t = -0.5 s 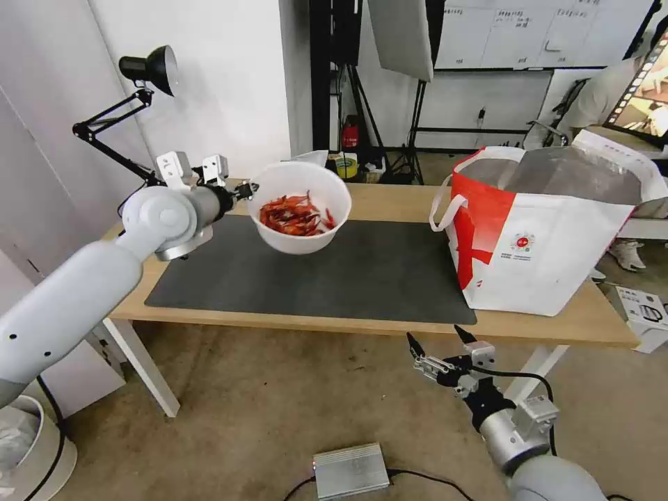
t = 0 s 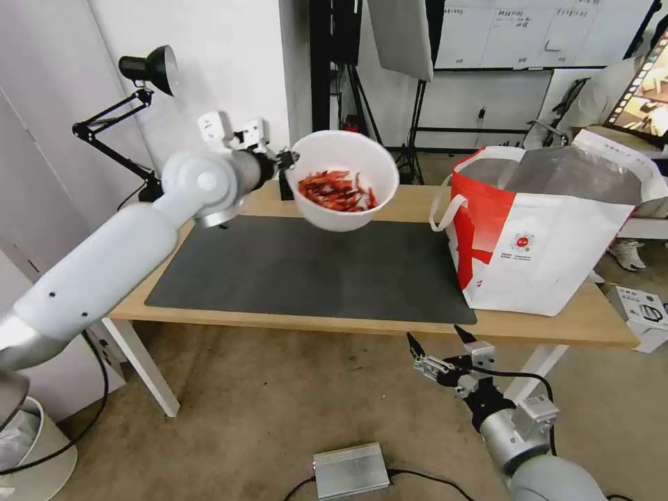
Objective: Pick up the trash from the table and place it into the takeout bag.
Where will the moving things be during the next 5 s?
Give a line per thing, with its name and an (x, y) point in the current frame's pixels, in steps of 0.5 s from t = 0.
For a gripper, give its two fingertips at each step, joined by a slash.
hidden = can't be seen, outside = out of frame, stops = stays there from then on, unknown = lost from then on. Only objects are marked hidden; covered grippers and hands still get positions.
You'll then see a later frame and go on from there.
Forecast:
white plastic bowl of red food scraps: (342, 181) (376, 162) (410, 144) (444, 125) (480, 119) (492, 128) (488, 142) (491, 151) (502, 155) (526, 156) (534, 163)
robot's left gripper: (297, 155)/(297, 155) (339, 131)/(339, 131) (364, 113)/(364, 113) (390, 95)/(391, 95) (424, 86)/(425, 86) (446, 91)/(446, 91) (442, 113)/(442, 113) (445, 124)/(445, 124) (455, 125)/(455, 125) (480, 118)/(480, 118) (488, 132)/(488, 132)

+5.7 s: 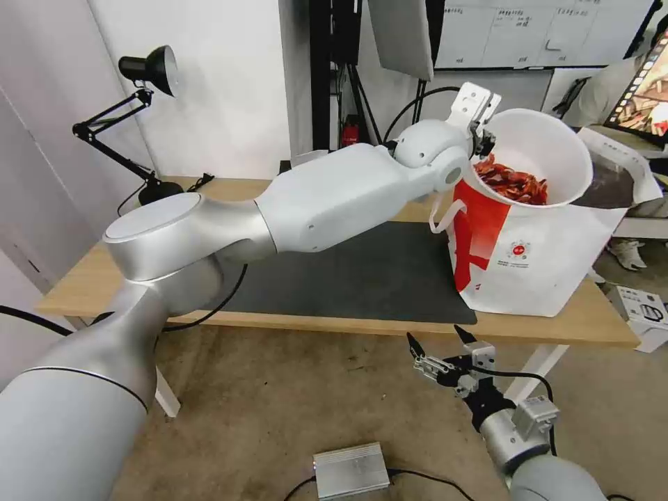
robot's left gripper: (484, 130)/(485, 131) (483, 114)/(512, 125) (457, 112)/(508, 129) (398, 119)/(448, 132) (314, 146)/(361, 157) (239, 192)/(286, 200) (207, 230)/(255, 236) (209, 278)/(256, 283) (190, 298)/(238, 300) (181, 318)/(230, 318) (186, 325)/(234, 326)

